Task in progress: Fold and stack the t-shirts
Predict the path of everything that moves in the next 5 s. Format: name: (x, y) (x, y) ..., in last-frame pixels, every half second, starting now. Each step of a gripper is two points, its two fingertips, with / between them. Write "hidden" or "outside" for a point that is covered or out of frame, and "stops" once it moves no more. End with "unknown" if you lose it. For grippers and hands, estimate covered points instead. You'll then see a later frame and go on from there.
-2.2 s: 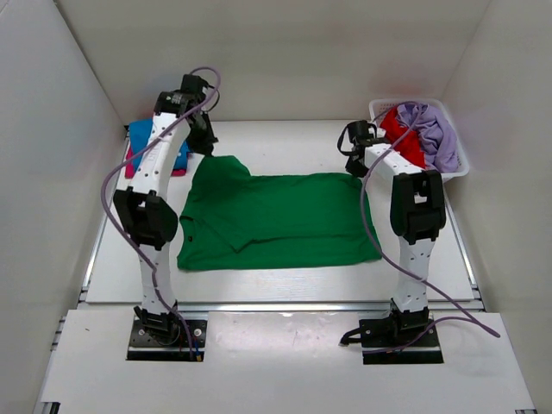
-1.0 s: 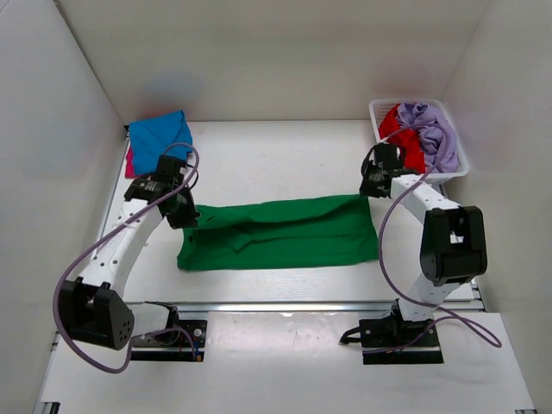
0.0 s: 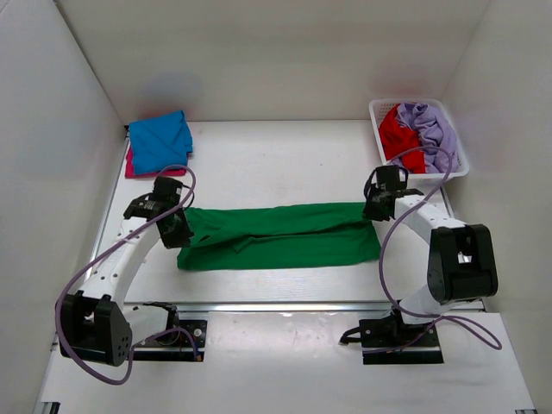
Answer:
green t-shirt: (278, 237) (278, 237) (278, 237) (282, 236) (279, 231) (268, 226) stops
robot's left gripper: (188, 244)/(188, 244) (173, 242)/(187, 235) (199, 252)/(206, 249) (204, 237)/(209, 235) (236, 178)/(240, 177) (249, 158)/(253, 157) (222, 139)/(224, 138) (213, 259)/(215, 259) (238, 260)/(239, 260) (238, 286)/(242, 285) (241, 307)/(250, 305)
robot's right gripper: (365, 214)/(365, 214) (369, 213)/(378, 216) (349, 215)/(356, 216) (341, 233)/(349, 234) (310, 271)/(318, 271) (269, 284)/(276, 282) (279, 262)/(296, 257) (317, 274)/(332, 272) (312, 282)/(323, 279) (303, 283)/(314, 281) (303, 283)/(313, 281)

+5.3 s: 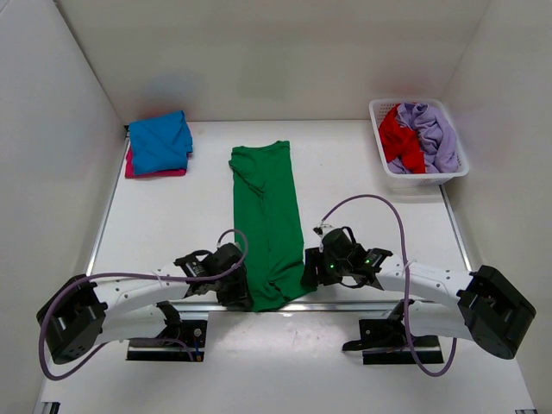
green t-shirt: (268, 226) (268, 226) (269, 228) (269, 228) (267, 214) (267, 208) (267, 206) stops
robot's left gripper: (247, 307)/(256, 305) (252, 309)/(252, 309) (252, 303)/(252, 303) (246, 302)/(246, 302) (238, 271)/(238, 271) (241, 241)/(241, 241) (237, 234)/(237, 234) (237, 228)/(237, 228) (238, 225)/(238, 225) (237, 216)/(241, 212) (230, 207)/(234, 203)
robot's right gripper: (302, 283)/(313, 280) (305, 287)/(311, 286) (312, 299)/(312, 299) (307, 298)/(307, 298) (305, 261)/(305, 261) (304, 237)/(304, 237) (301, 226)/(301, 226) (299, 218)/(299, 218) (299, 215)/(299, 215) (299, 208)/(302, 208) (295, 191)/(303, 193)

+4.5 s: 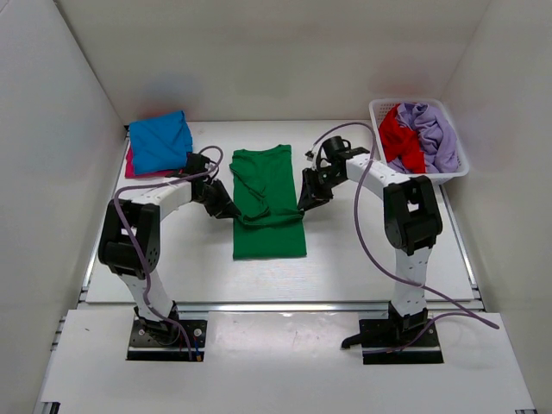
green t-shirt: (267, 204) (267, 204) (267, 204) (267, 204) (267, 204) (266, 206) (261, 232) (254, 238) (254, 230) stops
robot's left gripper: (237, 216)/(241, 212) (230, 207)/(234, 203) (234, 241)/(240, 238) (229, 254)/(237, 251) (232, 257)/(242, 252) (239, 256)/(239, 256) (225, 285)/(225, 285) (204, 276)/(204, 276) (208, 254)/(208, 254) (214, 233)/(214, 233) (215, 217)/(215, 217)
robot's right gripper: (299, 208)/(302, 208) (295, 191)/(303, 193) (302, 242)/(314, 242) (302, 257)/(315, 257) (302, 252)/(311, 253) (301, 257)/(301, 257) (304, 289)/(304, 289) (297, 281)/(297, 281) (297, 244)/(297, 244) (299, 225)/(299, 225) (296, 213)/(296, 213)

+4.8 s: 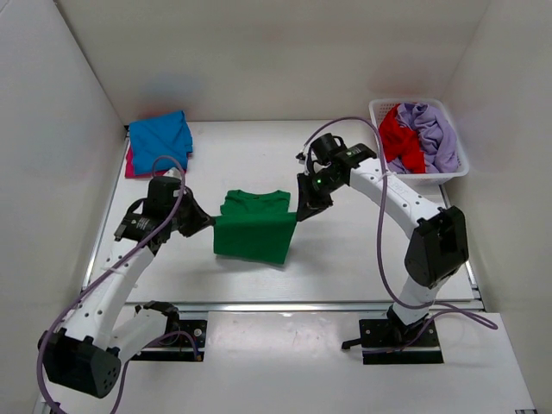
green t-shirt: (254, 227) (253, 225) (257, 219) (258, 209) (258, 208) (258, 208) (258, 208) (260, 208) (247, 205) (216, 173) (190, 138)
robot's left gripper: (214, 221)/(214, 221) (214, 209)/(214, 209) (223, 200)/(223, 200) (221, 193)/(221, 193) (208, 194)/(217, 177) (215, 204)/(232, 191) (220, 210)/(242, 201) (230, 209)/(242, 207) (228, 202)/(230, 202) (201, 146)/(204, 146) (162, 117)/(166, 116)
robot's right gripper: (298, 219)/(298, 219) (293, 205)/(293, 205) (295, 194)/(295, 194) (287, 179)/(287, 179) (271, 158)/(277, 158) (287, 153)/(293, 153) (318, 125)/(326, 125) (326, 128)/(334, 129) (344, 141)/(352, 141) (360, 142)/(369, 142) (359, 146)/(367, 146)

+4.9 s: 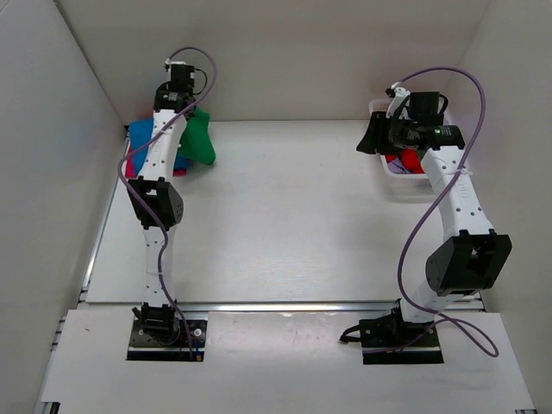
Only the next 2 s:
green t-shirt: (193, 138) (170, 138) (163, 139) stops
robot's left gripper: (173, 114)/(177, 114) (140, 121)/(143, 120) (130, 129)/(135, 127) (105, 132)/(129, 121) (101, 101)/(134, 90)
robot's right gripper: (359, 147)/(367, 147) (349, 150)/(357, 150) (338, 158)/(346, 158) (331, 164)/(357, 164) (354, 189)/(382, 190)

